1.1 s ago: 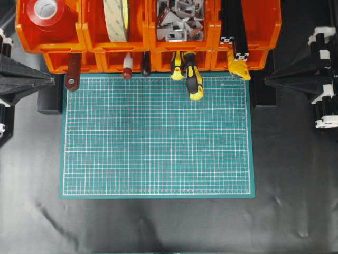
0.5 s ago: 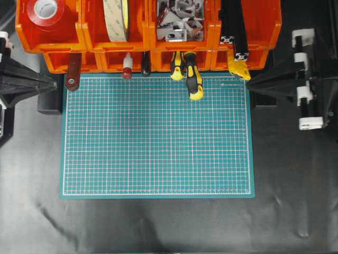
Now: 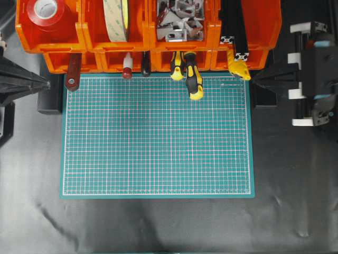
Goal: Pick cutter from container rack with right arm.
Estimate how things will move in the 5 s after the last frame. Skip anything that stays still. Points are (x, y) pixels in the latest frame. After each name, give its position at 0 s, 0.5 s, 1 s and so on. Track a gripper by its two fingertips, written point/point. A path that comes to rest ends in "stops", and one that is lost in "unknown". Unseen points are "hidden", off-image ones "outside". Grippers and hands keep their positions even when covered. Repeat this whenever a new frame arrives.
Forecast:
yellow utility cutter: (233, 55) (233, 55) (233, 55) (233, 56) (233, 58) (232, 60) (216, 87) (195, 122) (174, 156) (157, 150) (141, 133)
robot's left gripper: (42, 86)/(42, 90) (41, 87)/(41, 91) (41, 87)/(41, 91) (41, 87)/(41, 92) (41, 91)/(40, 96) (39, 91)/(39, 96) (39, 91)/(39, 96) (32, 91)/(32, 96) (13, 87)/(12, 92) (15, 88)/(14, 93) (18, 80)/(17, 85)
robot's right gripper: (250, 90)/(250, 84) (251, 105)/(252, 99) (237, 124)/(241, 88) (227, 107)/(231, 75) (227, 101)/(232, 77) (227, 103)/(230, 87) (228, 122)/(231, 106) (226, 174)/(228, 155) (191, 217)/(187, 199) (155, 179)/(148, 166) (150, 168)/(143, 156)

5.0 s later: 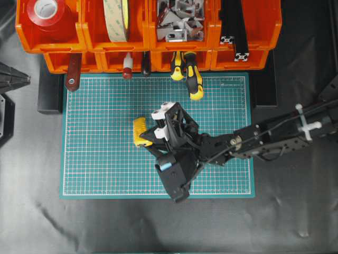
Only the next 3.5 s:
yellow utility cutter: (141, 132) (150, 137) (156, 145) (153, 150) (150, 154) stops
robot's left gripper: (18, 80)/(17, 85) (16, 82)/(16, 86) (16, 82)/(15, 87) (12, 82)/(12, 86) (9, 84)/(8, 88) (10, 92)/(9, 97) (5, 92)/(4, 96) (3, 92)/(2, 97)
robot's right gripper: (150, 168)/(143, 156) (167, 176)/(160, 164) (179, 191)/(165, 164) (186, 189)/(174, 159) (201, 185)/(192, 146) (252, 170)/(239, 126) (289, 144)/(276, 98) (289, 136)/(277, 91)

